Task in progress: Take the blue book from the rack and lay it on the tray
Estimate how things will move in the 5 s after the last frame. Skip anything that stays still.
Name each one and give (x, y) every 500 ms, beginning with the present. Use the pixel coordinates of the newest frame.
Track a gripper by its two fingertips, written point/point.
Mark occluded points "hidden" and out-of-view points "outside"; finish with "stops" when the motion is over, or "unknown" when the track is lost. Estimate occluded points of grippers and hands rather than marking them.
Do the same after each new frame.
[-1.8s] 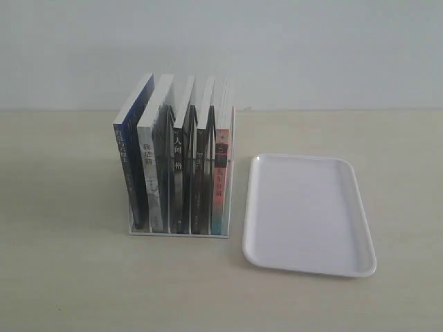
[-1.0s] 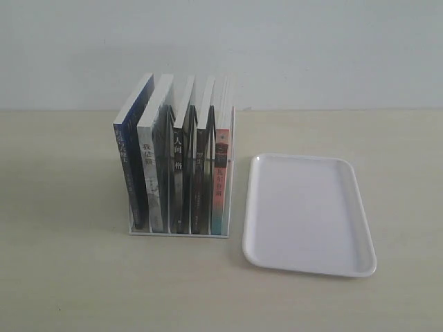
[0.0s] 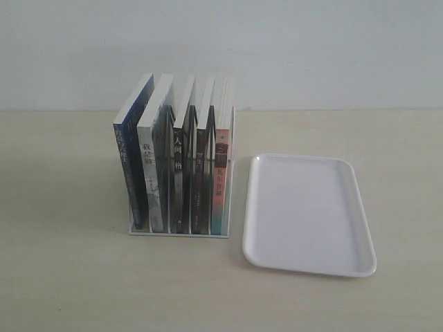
robot's right gripper: outside outside outside outside outside outside (354, 99)/(354, 99) (287, 86)/(287, 86) (237, 91)/(268, 99) (231, 78)/(262, 90) (214, 88)/(243, 101)

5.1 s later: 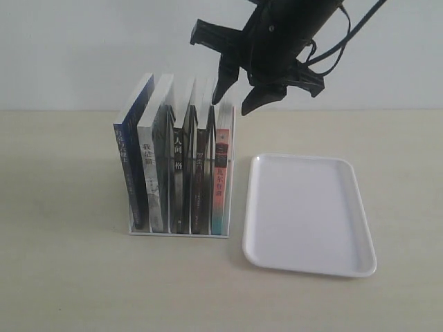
red and teal book: (222, 154) (222, 154) (222, 154) (222, 154) (222, 154) (224, 142) (226, 131) (227, 123) (226, 130) (226, 136) (221, 148)
robot's right gripper: (213, 97)/(242, 108) (218, 110)/(237, 117) (210, 108)/(238, 120) (212, 97)/(241, 108) (212, 99)/(241, 110) (213, 119)/(240, 128) (218, 120)/(233, 125) (225, 59)/(241, 65) (226, 54)/(242, 60) (223, 81)/(238, 86) (205, 99)/(228, 108)

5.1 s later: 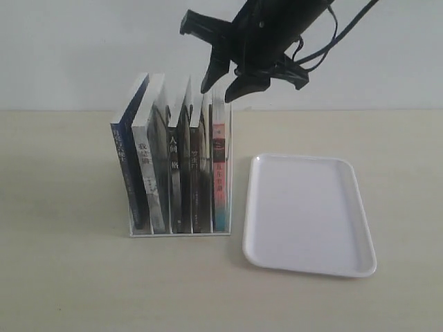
black book with white lettering: (180, 152) (181, 152) (181, 152) (181, 152) (181, 152) (182, 140) (183, 120) (188, 80) (188, 82) (188, 134) (188, 153)
robot's right gripper: (202, 89)/(226, 100) (199, 31)/(225, 46) (113, 42)/(147, 54) (150, 63)/(180, 67) (163, 84)/(191, 87) (166, 99)/(192, 101) (178, 116)/(186, 117) (185, 25)/(195, 26) (187, 24)/(196, 25) (184, 86)/(193, 87) (173, 103)/(198, 104)

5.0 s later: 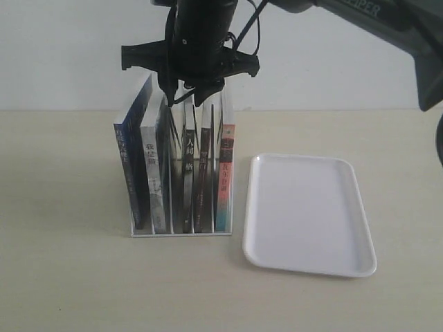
blue book: (138, 149) (138, 149) (138, 149) (138, 149) (138, 149) (138, 149) (138, 149) (138, 149) (139, 150) (143, 151) (148, 150)
red and teal book: (225, 152) (225, 152) (225, 152) (225, 152) (225, 152) (225, 152) (225, 152) (225, 152) (226, 152) (228, 152) (241, 153)
black book with white lettering: (188, 153) (188, 153) (188, 153) (188, 153) (188, 153) (188, 153) (188, 153) (188, 153) (190, 153) (195, 153) (201, 151)
grey-white book: (157, 152) (157, 152) (157, 152) (157, 152) (157, 152) (157, 152) (157, 152) (157, 152) (161, 152) (168, 151) (178, 149)
dark brown book: (204, 154) (204, 154) (204, 154) (204, 154) (204, 154) (204, 154) (204, 154) (204, 154) (204, 154) (210, 154) (221, 153)
white wire rack: (180, 172) (180, 172) (180, 172) (180, 172) (180, 172) (180, 172) (180, 172) (180, 172) (181, 172) (185, 170) (193, 168)
robot's right gripper: (173, 103)/(198, 104) (165, 61)/(199, 65) (117, 38)/(156, 48) (90, 57)/(117, 63) (104, 81)/(127, 85) (77, 70)/(125, 81) (44, 61)/(94, 73) (81, 87)/(129, 95) (97, 108)/(141, 119) (108, 115)/(143, 124) (139, 134)/(153, 136)

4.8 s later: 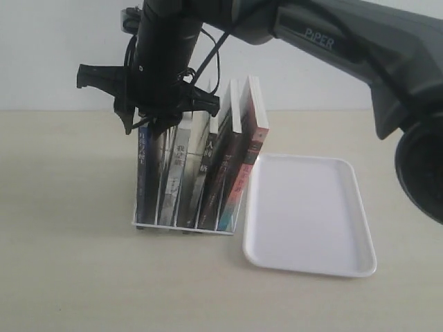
blue book: (148, 150) (147, 151) (143, 130) (137, 97) (132, 64) (137, 28) (177, 12) hidden hidden (339, 140) (291, 140)
red and teal book: (242, 153) (238, 152) (232, 152) (221, 152) stops
black book with white lettering: (203, 151) (199, 151) (193, 151) (180, 152) (172, 152) stops
grey-white book: (179, 149) (175, 149) (167, 151) (154, 153) (148, 154) stops
dark brown book: (222, 153) (218, 153) (212, 153) (200, 153) (195, 154) stops
white wire rack: (195, 167) (191, 168) (184, 169) (178, 172) stops
robot's right gripper: (127, 128)/(156, 133) (133, 133)/(145, 135) (133, 117)/(144, 119) (129, 65)/(141, 67) (133, 6)/(146, 9) outside outside outside outside (378, 135)/(379, 122) (313, 142)/(314, 129)

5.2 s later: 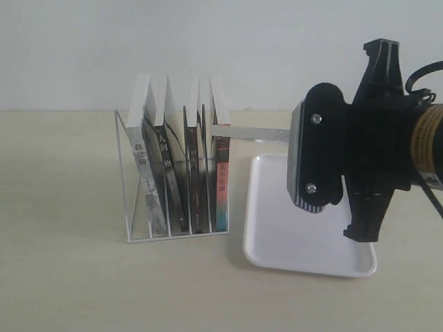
blue book: (285, 137) (291, 139) (284, 157) (278, 176) (305, 185) (311, 209) stops
robot's right gripper: (312, 141)/(313, 129) (319, 141)/(321, 130) (303, 177)/(304, 168) (302, 191)/(301, 182) (343, 219)/(354, 171) (421, 88)/(422, 87) outside outside outside outside outside

